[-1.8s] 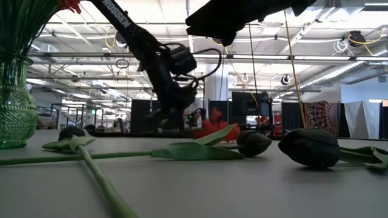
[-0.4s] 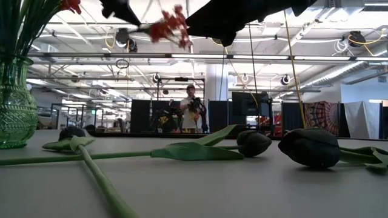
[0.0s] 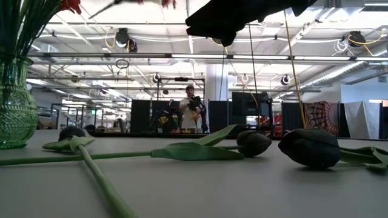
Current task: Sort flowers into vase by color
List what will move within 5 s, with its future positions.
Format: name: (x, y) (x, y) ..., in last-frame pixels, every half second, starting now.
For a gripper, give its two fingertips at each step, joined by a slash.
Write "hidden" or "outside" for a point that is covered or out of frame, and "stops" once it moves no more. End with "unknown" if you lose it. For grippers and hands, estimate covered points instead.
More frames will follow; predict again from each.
red flower sprig: (142, 3) hidden hidden (103, 3) (89, 9) (84, 15) (95, 16) (101, 17) stops
robot's left gripper: outside outside outside outside outside (69, 3)/(69, 3) outside outside stops
robot's right gripper: (186, 24)/(187, 33) (186, 24)/(187, 33) (186, 24)/(187, 33) (186, 24)/(187, 33) (186, 24)/(187, 33) (186, 24)/(187, 33) (186, 24)/(187, 33) (186, 24)/(187, 33) (186, 24)/(187, 33) (185, 22)/(186, 30) (180, 7)/(182, 18)

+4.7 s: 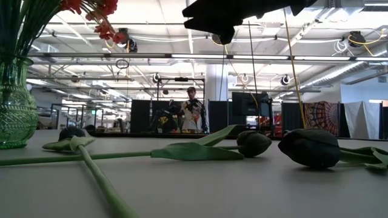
red flower sprig: (103, 15) (103, 15) (104, 16) (104, 15) (106, 12) (111, 10) (102, 8) (95, 9) (88, 9) (82, 9) (81, 11)
robot's left gripper: outside outside outside outside outside outside outside (89, 9)/(88, 8) (67, 5)/outside (64, 5)/outside (63, 2)/outside
robot's right gripper: (183, 16)/(184, 26) (178, 1)/(180, 13) outside/(180, 2) outside outside/(107, 2) outside outside outside outside outside outside

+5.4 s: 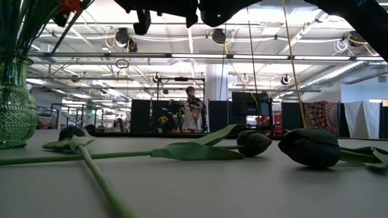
red flower sprig: (75, 16) (71, 18) (69, 20) (70, 22) (65, 19) (65, 18) (70, 19) (74, 21) (79, 27) hidden hidden
robot's left gripper: (84, 6)/outside (102, 17)/(97, 8) (93, 5)/outside (93, 7)/outside (93, 10)/outside (91, 4)/outside (104, 5)/outside (106, 7)/outside (100, 2)/(100, 1) outside outside

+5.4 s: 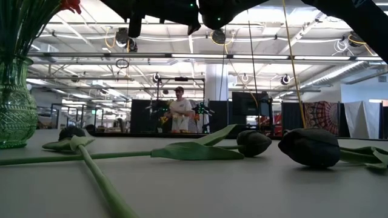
red flower sprig: hidden hidden hidden hidden hidden (58, 5) (51, 9) (45, 13) (47, 16) (55, 17) (56, 17)
robot's left gripper: outside outside outside (55, 6)/(54, 4) (43, 7)/(41, 5) (34, 5)/outside (29, 13)/outside outside outside outside outside
robot's right gripper: outside outside outside outside outside outside outside outside outside/(95, 5) (93, 1)/(95, 12) outside/(113, 9)

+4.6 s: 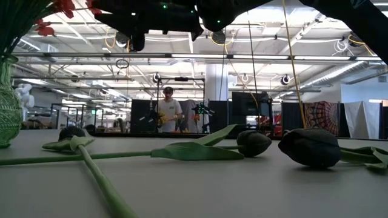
robot's right gripper: (93, 2)/(96, 13) (115, 0)/(117, 11) (154, 9)/(154, 19) (193, 7)/(192, 18) outside/(229, 3) outside outside (311, 7)/(299, 19) (347, 63)/(327, 72) outside/(365, 117) outside/(371, 160)

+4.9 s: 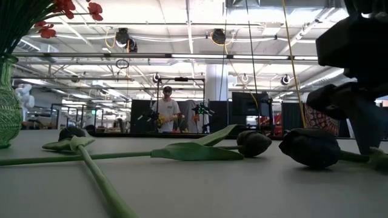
black tulip: (331, 151) (331, 151) (329, 151) (325, 150) (308, 122) (280, 75) (253, 59) (226, 43) (207, 33) (199, 32) (192, 32)
robot's left gripper: outside outside (46, 3)/outside (46, 2)/outside (46, 1)/outside outside outside outside outside outside outside
robot's right gripper: outside/(371, 160) outside/(370, 160) outside/(367, 166) outside/(369, 169) (373, 155)/(373, 155) (263, 44)/(263, 44) outside outside outside outside outside

